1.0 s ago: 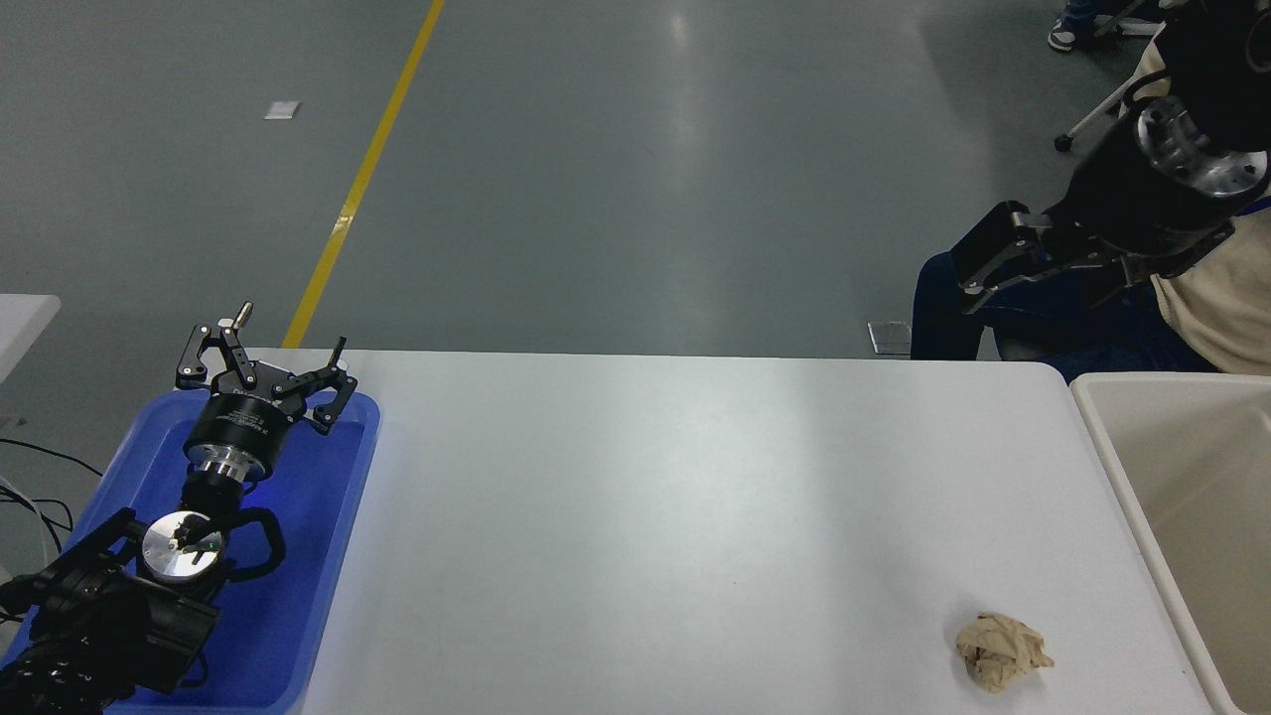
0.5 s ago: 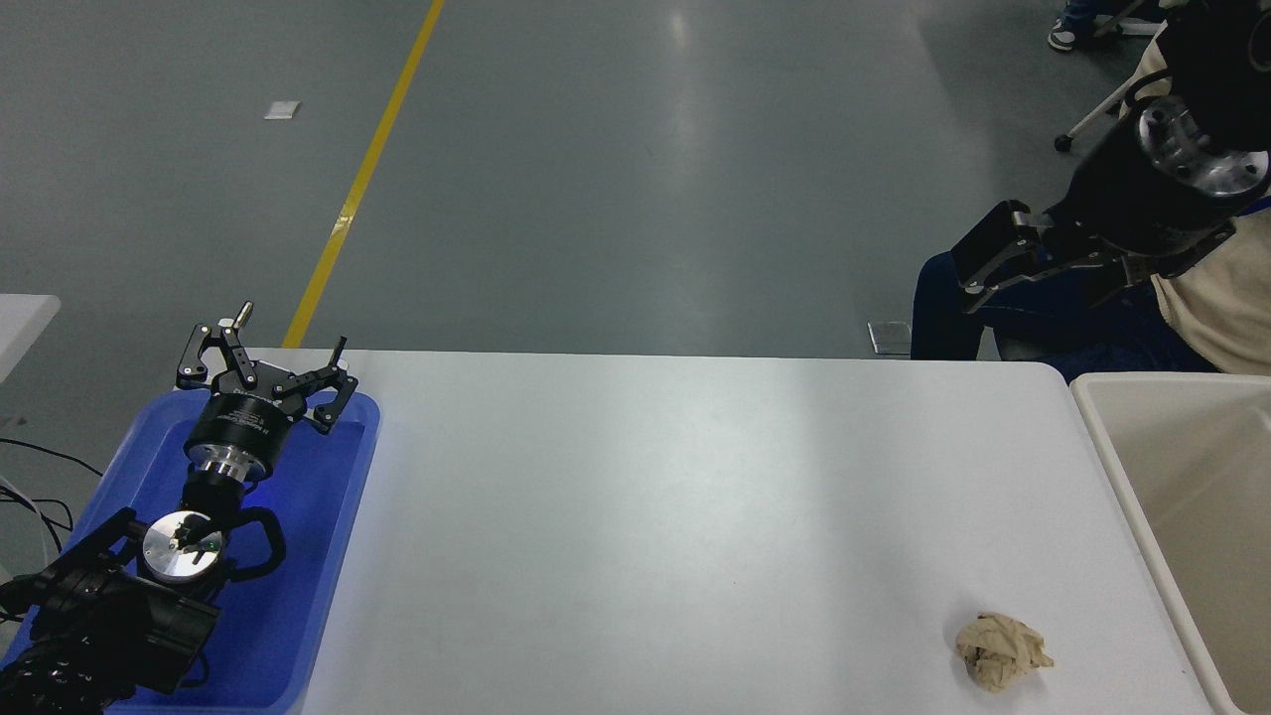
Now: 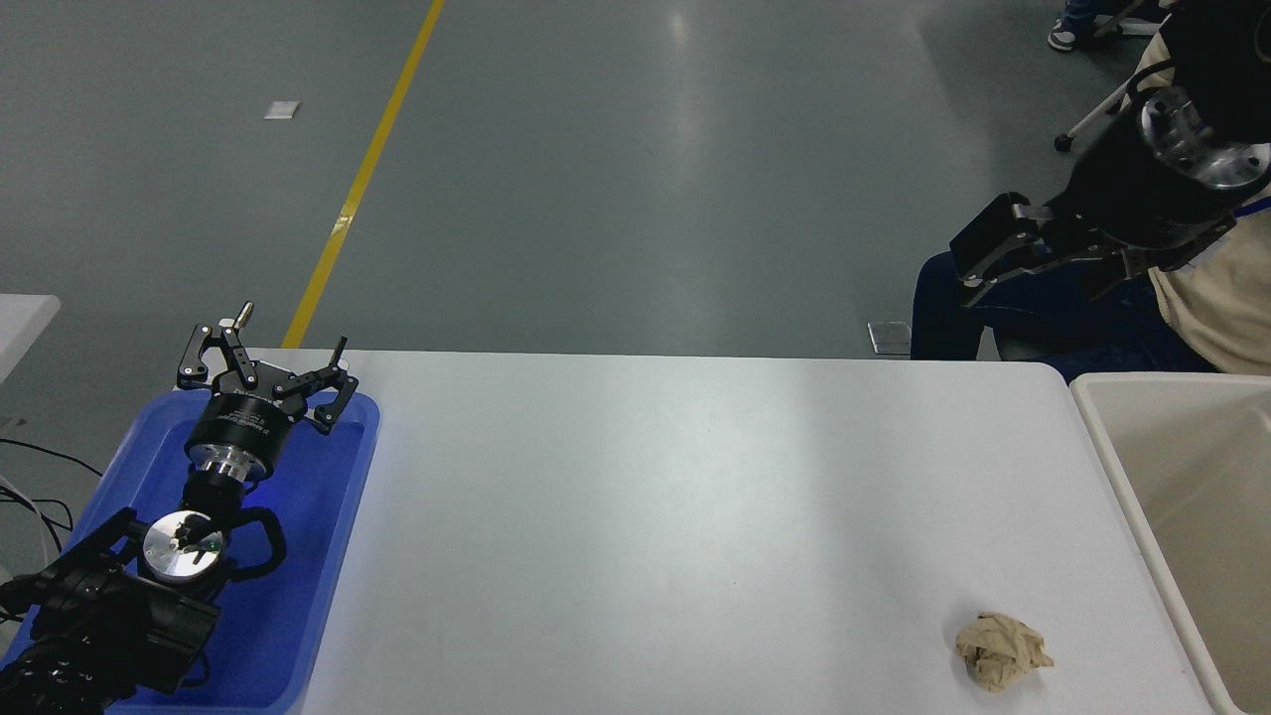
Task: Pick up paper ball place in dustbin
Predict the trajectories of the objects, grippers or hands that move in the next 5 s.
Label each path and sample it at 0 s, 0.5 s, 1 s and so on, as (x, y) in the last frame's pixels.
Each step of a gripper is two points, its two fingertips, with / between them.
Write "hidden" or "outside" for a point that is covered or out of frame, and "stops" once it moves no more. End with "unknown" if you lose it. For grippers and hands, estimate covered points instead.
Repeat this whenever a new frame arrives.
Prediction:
crumpled brown paper ball: (1003, 651) (1003, 651) (1003, 651) (1003, 651) (1003, 651) (1003, 651) (1003, 651) (1005, 653) (1020, 642) (1057, 620) (1055, 485)
robot's right gripper: (971, 291)/(1084, 286) (987, 322)/(1100, 319) (1006, 366)/(1116, 374) (1000, 508)/(1101, 512) (986, 591)/(1070, 586) (974, 631)/(1053, 624) (975, 645)/(1052, 640) (966, 649)/(1033, 648) (1027, 644)/(1027, 644) (1039, 614)/(1039, 614) (1008, 513)/(1008, 513)

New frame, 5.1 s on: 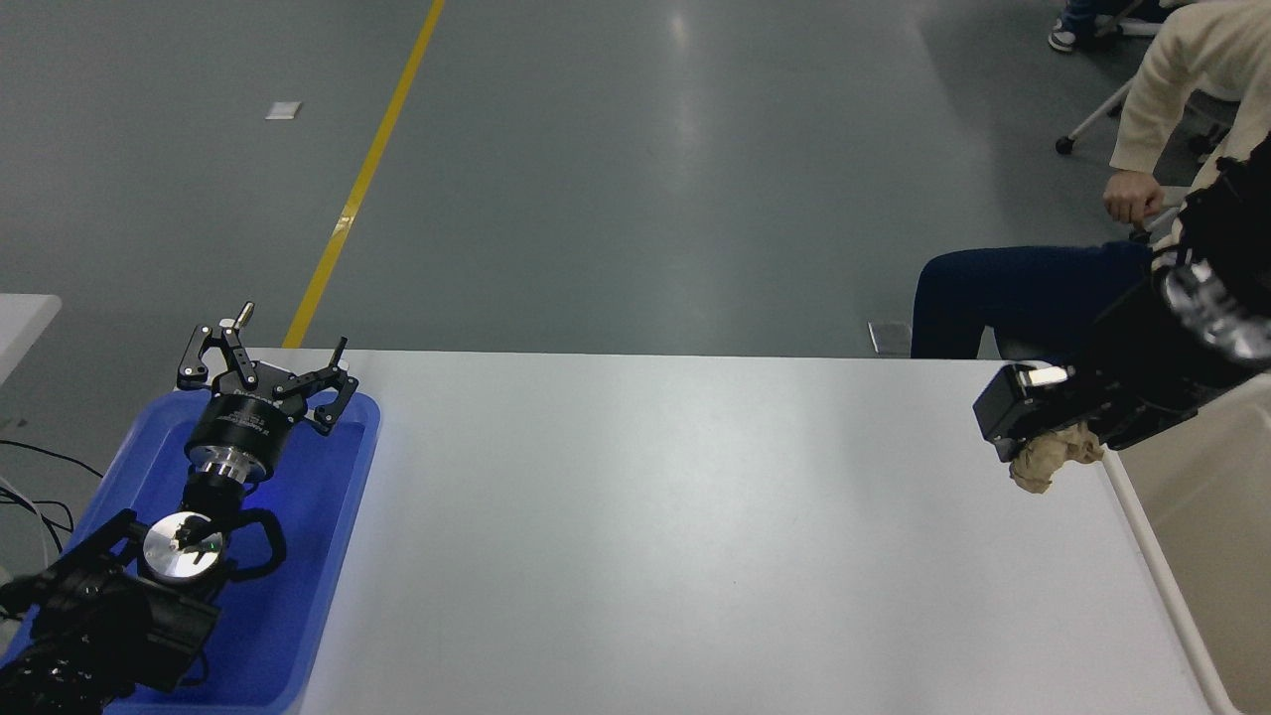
crumpled brown paper ball: (1053, 453) (1092, 392) (1248, 397) hidden hidden hidden hidden (1247, 538) hidden hidden hidden
robot's right gripper: (1007, 475)/(1007, 475) (1047, 388)/(1047, 388) (1226, 391)/(1226, 391) outside outside outside outside outside outside outside (1154, 322)/(1105, 388)

